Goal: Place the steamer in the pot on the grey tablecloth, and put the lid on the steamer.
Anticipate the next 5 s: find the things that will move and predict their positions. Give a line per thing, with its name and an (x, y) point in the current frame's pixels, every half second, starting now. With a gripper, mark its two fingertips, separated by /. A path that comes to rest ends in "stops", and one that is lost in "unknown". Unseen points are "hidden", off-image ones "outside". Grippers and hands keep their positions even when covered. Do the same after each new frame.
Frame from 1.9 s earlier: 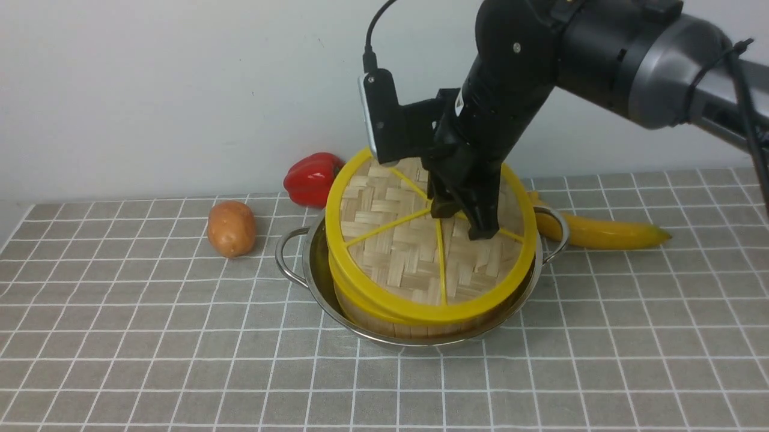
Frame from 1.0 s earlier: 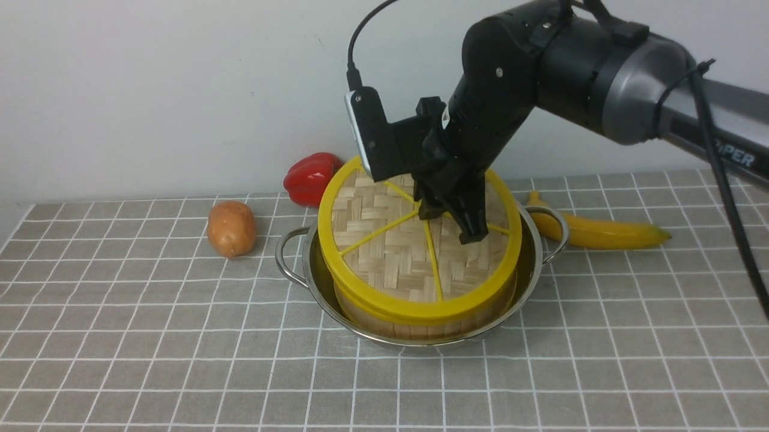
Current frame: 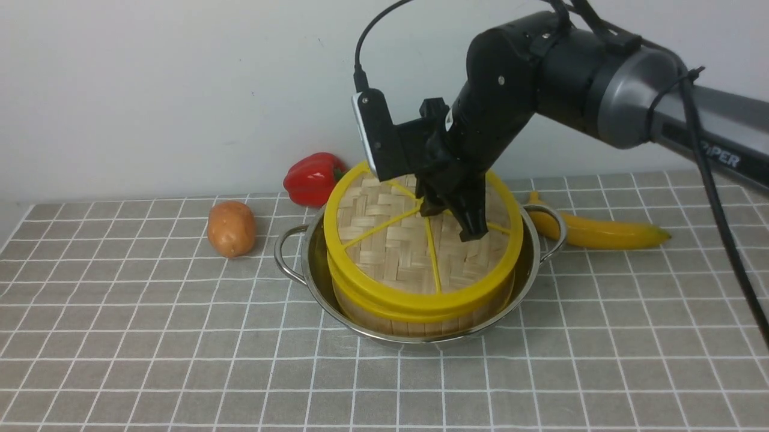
bamboo steamer basket: (421, 266) (420, 266) (419, 264) (417, 260) (416, 258) (415, 257) stops
steel pot with two handles: (421, 259) (419, 258) (418, 256) (416, 252) (415, 251) stops
robot's right gripper: (429, 209)/(426, 196) (421, 225)/(418, 212) (421, 222)/(417, 210) (417, 215)/(414, 202) (420, 215)/(415, 202) (427, 199)/(422, 186) (418, 199)/(412, 186) (412, 207)/(407, 194) (415, 209)/(411, 196) (413, 211)/(408, 193) (414, 201)/(407, 164)

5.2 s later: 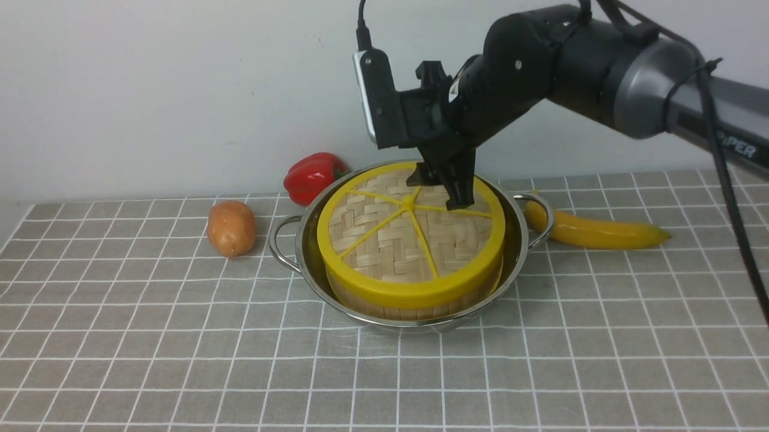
robot's right gripper: (414, 183)/(408, 148) (447, 189)/(441, 163) (454, 200)/(446, 166) (451, 200)/(438, 153) (454, 188)/(446, 142) (513, 74)/(514, 14) (512, 45)/outside (558, 28)/outside (471, 73)/(489, 20) (426, 57)/(452, 21) (590, 44)/outside

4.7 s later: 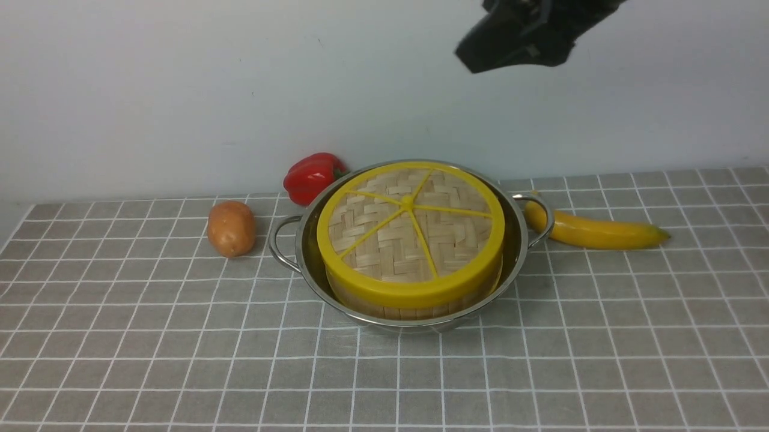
robot's right gripper: (474, 56)/(502, 18) (611, 45)/outside (678, 129)/(722, 106) (697, 151)/(748, 133) (728, 174)/outside (685, 238)/(727, 215) (660, 264)/(690, 254) (677, 224)/(677, 224) (762, 191)/(764, 190) outside outside

